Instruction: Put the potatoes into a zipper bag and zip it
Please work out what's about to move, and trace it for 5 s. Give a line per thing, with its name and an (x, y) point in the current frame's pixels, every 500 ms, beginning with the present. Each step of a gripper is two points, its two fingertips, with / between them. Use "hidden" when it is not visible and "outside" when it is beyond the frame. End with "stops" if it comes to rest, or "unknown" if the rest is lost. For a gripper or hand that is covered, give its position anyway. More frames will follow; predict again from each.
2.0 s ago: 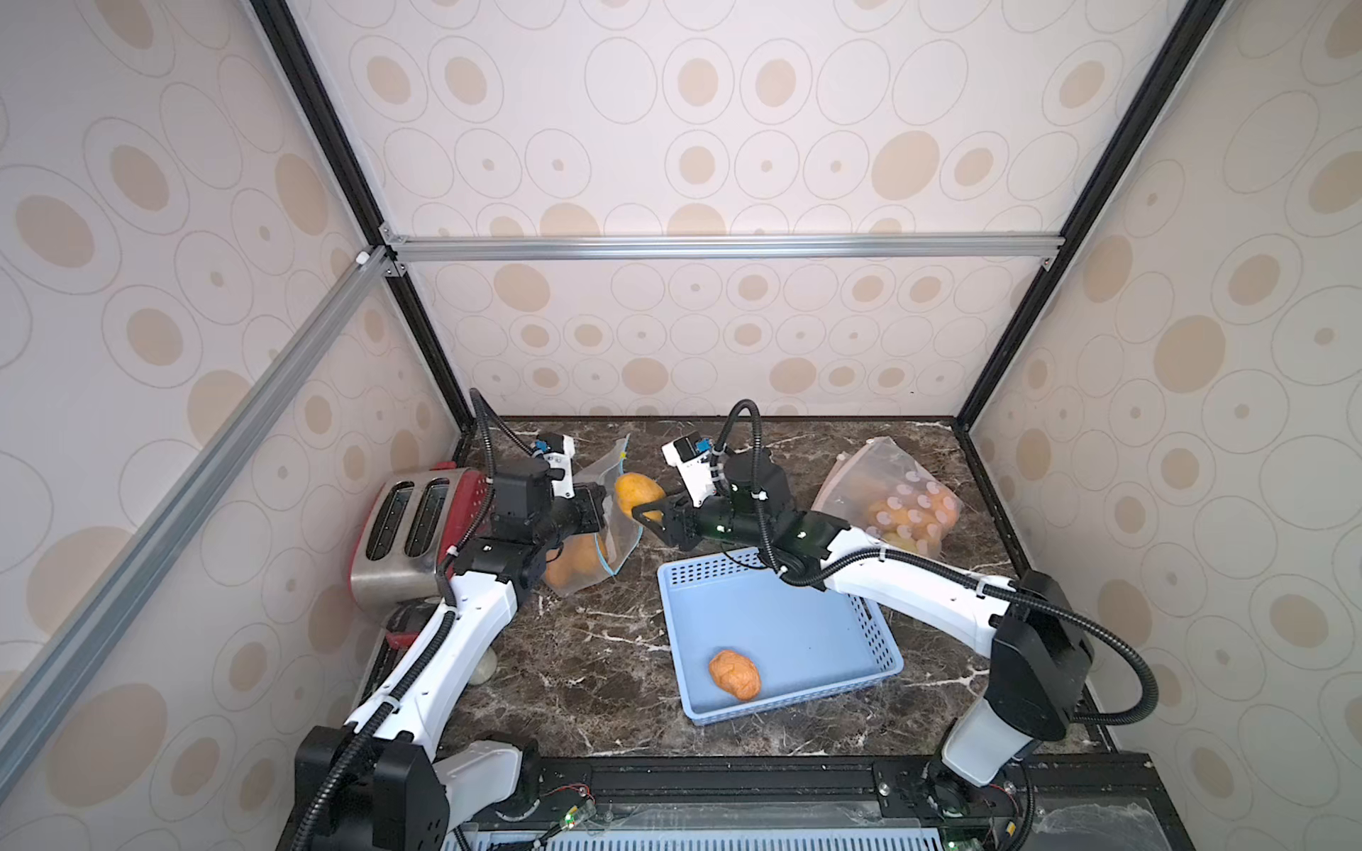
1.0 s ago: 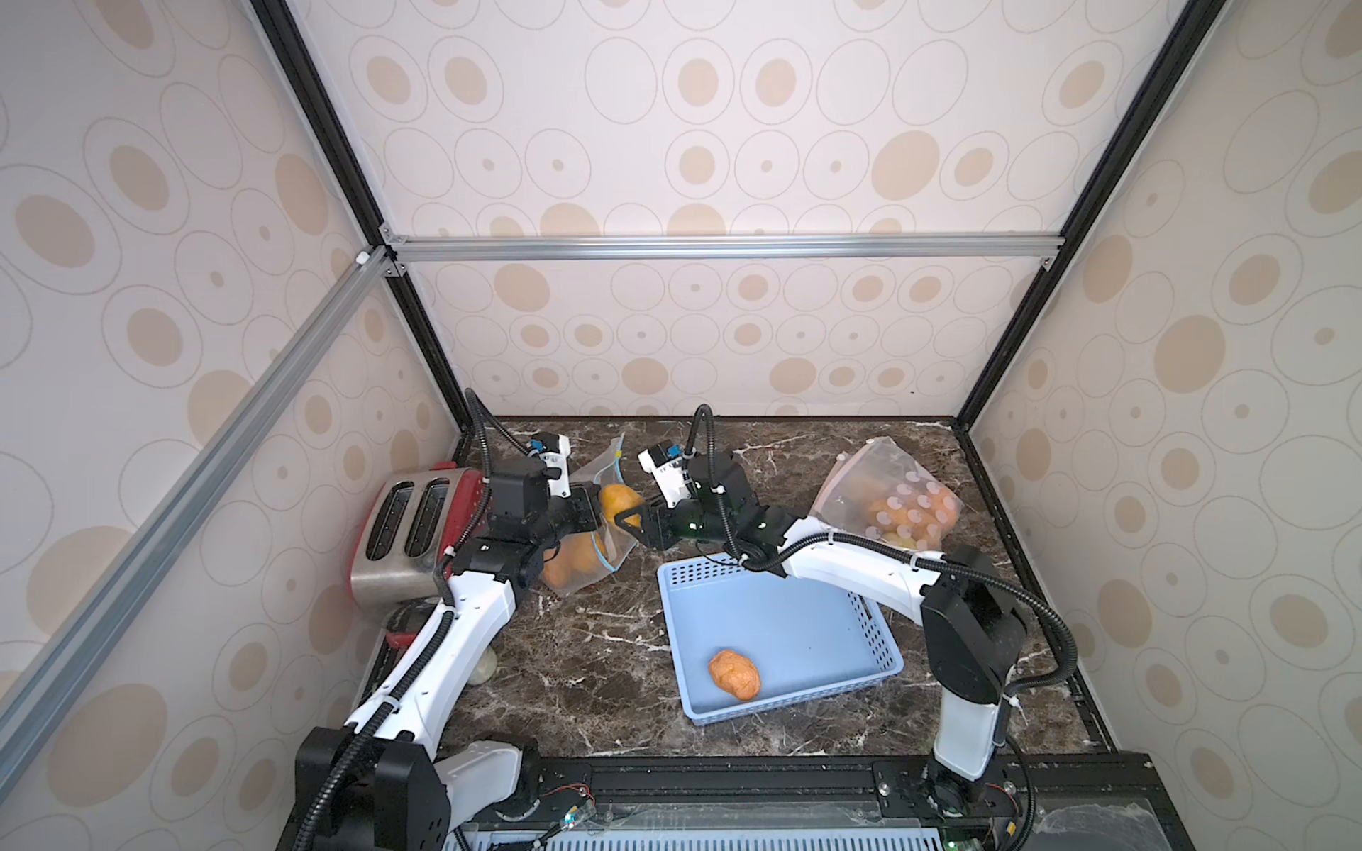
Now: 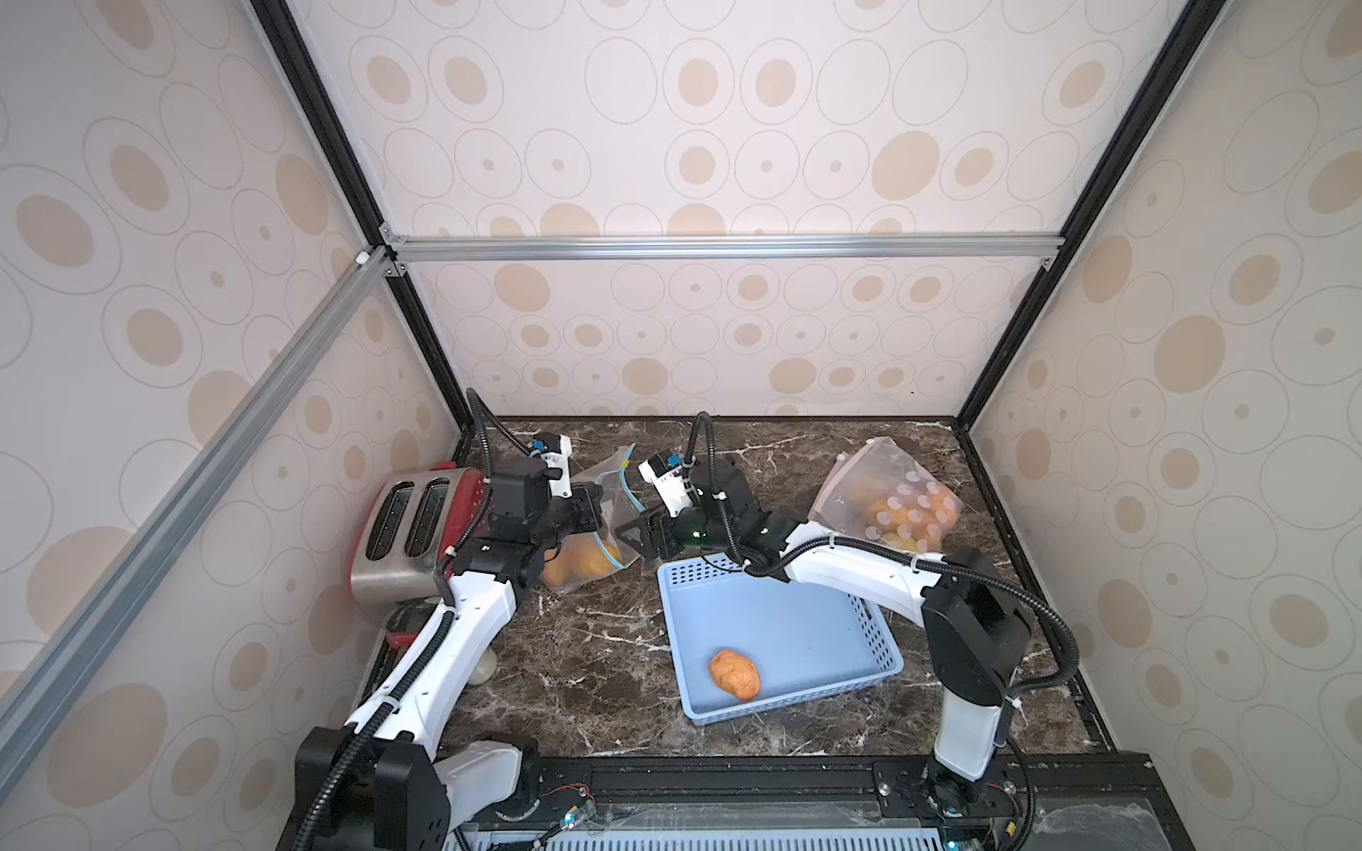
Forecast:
orange potato: (734, 674) (734, 674) (734, 674) (734, 674) (732, 674) (728, 668) (719, 632) (683, 543) (645, 477) (643, 485) (639, 487)
robot's right gripper: (615, 528)/(637, 513) (649, 499)/(676, 479) (716, 534)/(747, 516) (716, 650)/(744, 633) (714, 691)/(743, 669) (713, 686)/(736, 669) (702, 644)/(725, 627) (660, 553)/(685, 536) (624, 490)/(649, 470) (626, 498)/(650, 479) (621, 501)/(644, 482)

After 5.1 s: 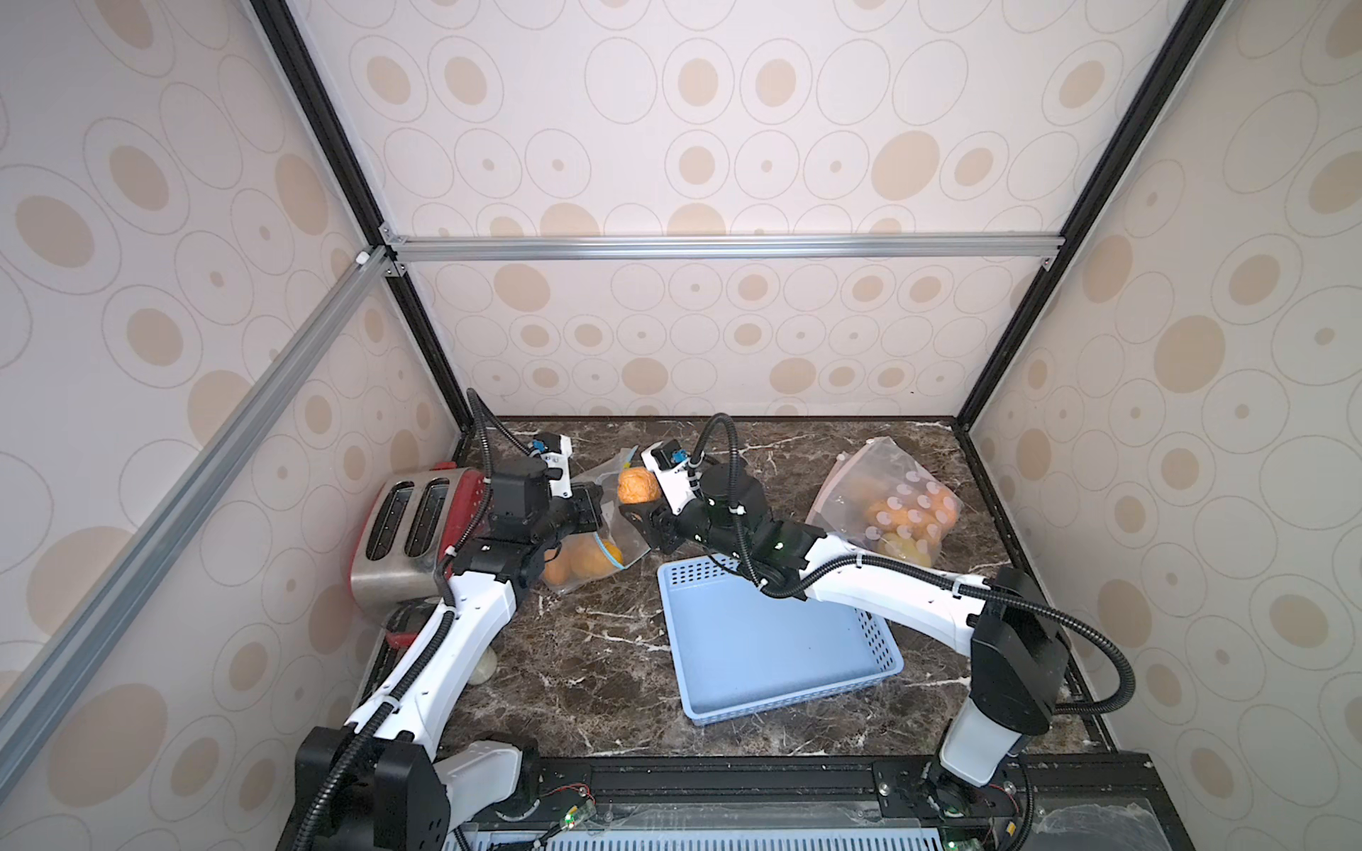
yellow potato: (560, 566) (560, 566) (560, 566) (560, 566) (558, 566) (558, 566) (558, 566) (556, 564) (613, 574) stops
orange potato: (639, 487) (639, 487) (632, 489) (624, 496) (617, 497) (612, 507) (617, 536) (615, 548) (623, 593) (617, 605) (616, 607)
clear bag with blue zipper: (592, 528) (592, 528) (592, 528) (589, 528) (586, 528) (585, 528) (589, 528) (595, 532) (623, 570) (619, 581) (619, 582)
robot's left gripper: (599, 490)/(600, 490) (599, 490)/(600, 490) (599, 490)/(600, 490) (599, 490)/(600, 490) (597, 490)/(598, 489) (596, 489)/(598, 489) (598, 490)/(599, 490) (598, 502)/(599, 502) (601, 524)/(603, 525) (602, 539)/(603, 540) (603, 540)/(604, 541)
robot's right gripper: (621, 501)/(644, 483) (622, 500)/(644, 482) (618, 503)/(640, 485) (609, 511)/(630, 493) (603, 515)/(623, 498) (600, 526)/(624, 505) (609, 522)/(633, 499) (676, 503)/(700, 481) (700, 528)/(723, 493) (678, 549)/(689, 513) (662, 543)/(665, 526)

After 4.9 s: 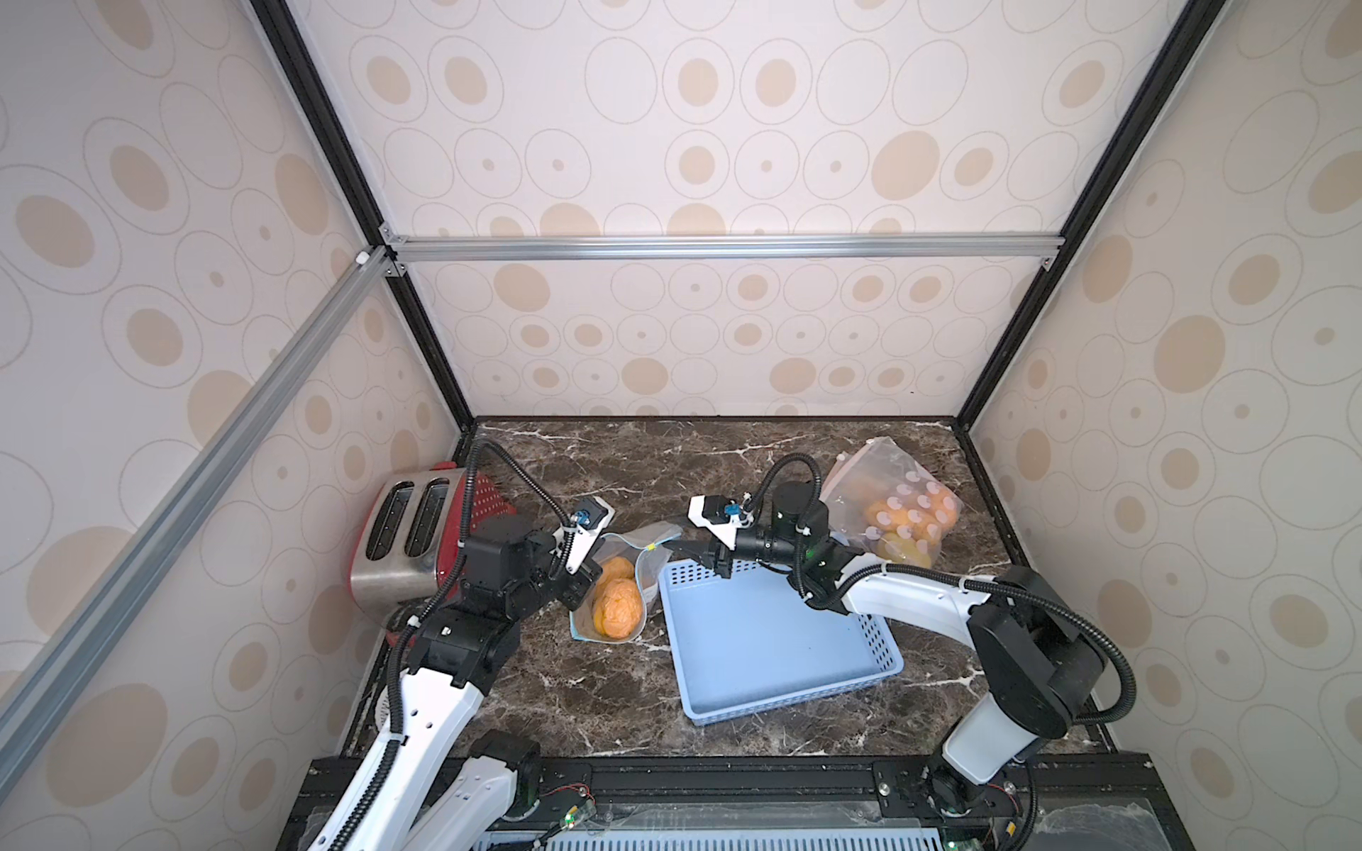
orange potato: (617, 608) (608, 597) (600, 585) (598, 590) (600, 593) (598, 595) (596, 597) (583, 574) (587, 579) (615, 557) (634, 545)
clear bag with blue zipper: (619, 583) (613, 579) (608, 575) (608, 578) (609, 580) (609, 581) (609, 583) (613, 564) (619, 560) (643, 543) (662, 534)
robot's left gripper: (603, 540)/(604, 541) (600, 539)/(602, 541) (607, 477)/(634, 508) (646, 507)/(665, 538) (646, 518)/(656, 533) (647, 521)/(654, 530) (652, 525)/(654, 528) (649, 515)/(651, 518) (643, 519)/(645, 522) (631, 524)/(633, 527) (620, 531)/(622, 534)
robot's right gripper: (663, 543)/(667, 522) (662, 541)/(663, 538) (664, 517)/(664, 517) (665, 517)/(665, 517) (665, 518)/(665, 518) (665, 519)/(665, 519) (665, 518)/(665, 518) (671, 507)/(671, 507) (688, 501)/(688, 501) (717, 489)/(717, 489) (738, 483)/(738, 483)

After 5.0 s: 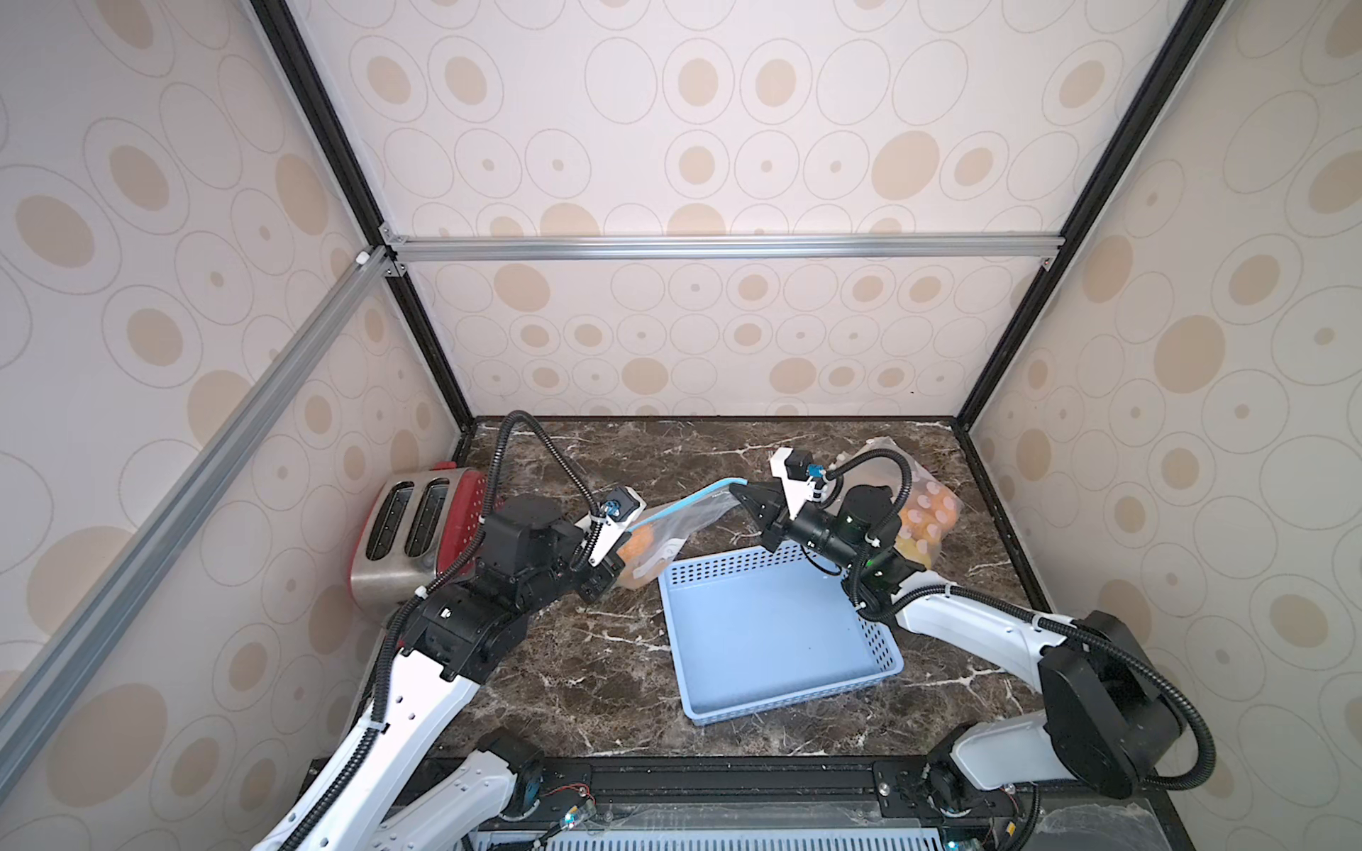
yellow potato: hidden (626, 562) (624, 562) (743, 477) hidden hidden hidden (922, 586) (925, 610) (924, 625) (914, 615)
orange potato: (634, 545) (641, 536) (639, 536) (702, 463) hidden hidden hidden hidden hidden (922, 540) (914, 526)
clear bag with blue zipper: (662, 534) (668, 530) (666, 530) (727, 455) (865, 437) (1010, 457) (955, 511) (913, 558) (922, 580) (926, 587) (911, 569)
robot's left gripper: (620, 530)/(623, 533) (611, 536)/(613, 538) (605, 535)/(608, 538) (551, 503)/(599, 527) (578, 534)/(618, 555) (602, 548)/(637, 570) (608, 554)/(641, 575) (608, 555)/(643, 577) (583, 539)/(635, 555) (520, 566)/(580, 557) (497, 577)/(555, 567)
robot's right gripper: (736, 483)/(736, 483) (746, 478)/(746, 478) (746, 479)/(746, 479) (721, 410)/(721, 410) (873, 336)/(873, 336) (1014, 391)/(1014, 391) (929, 466)/(929, 466) (876, 498)/(876, 498) (869, 508)/(907, 510) (951, 543)/(1004, 564) (925, 558)/(976, 577)

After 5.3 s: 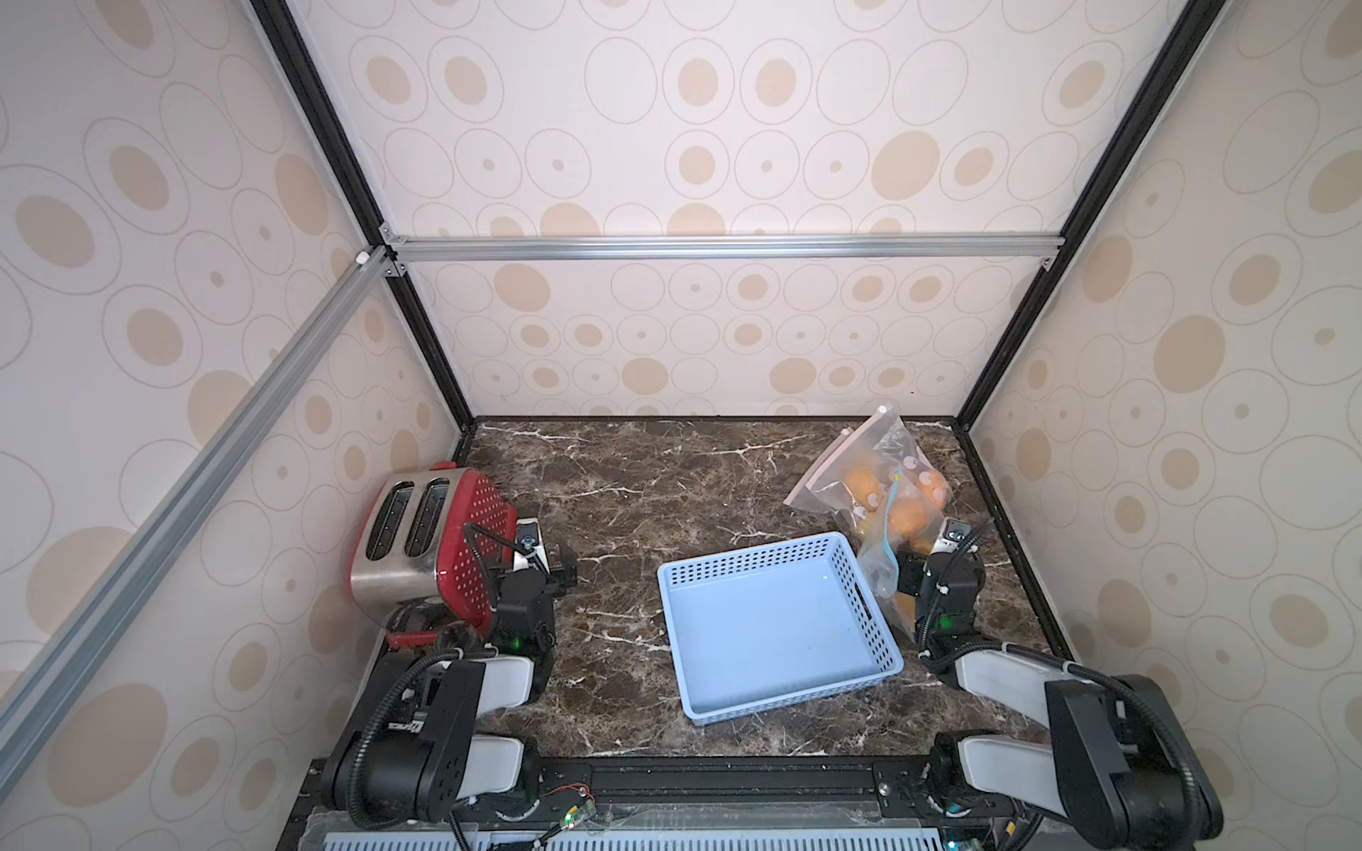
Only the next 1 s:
clear bag with blue zipper: (902, 557) (890, 537) (887, 532)
robot's right gripper: (915, 542)/(968, 557) (892, 521)/(944, 530) (888, 524)/(943, 531)

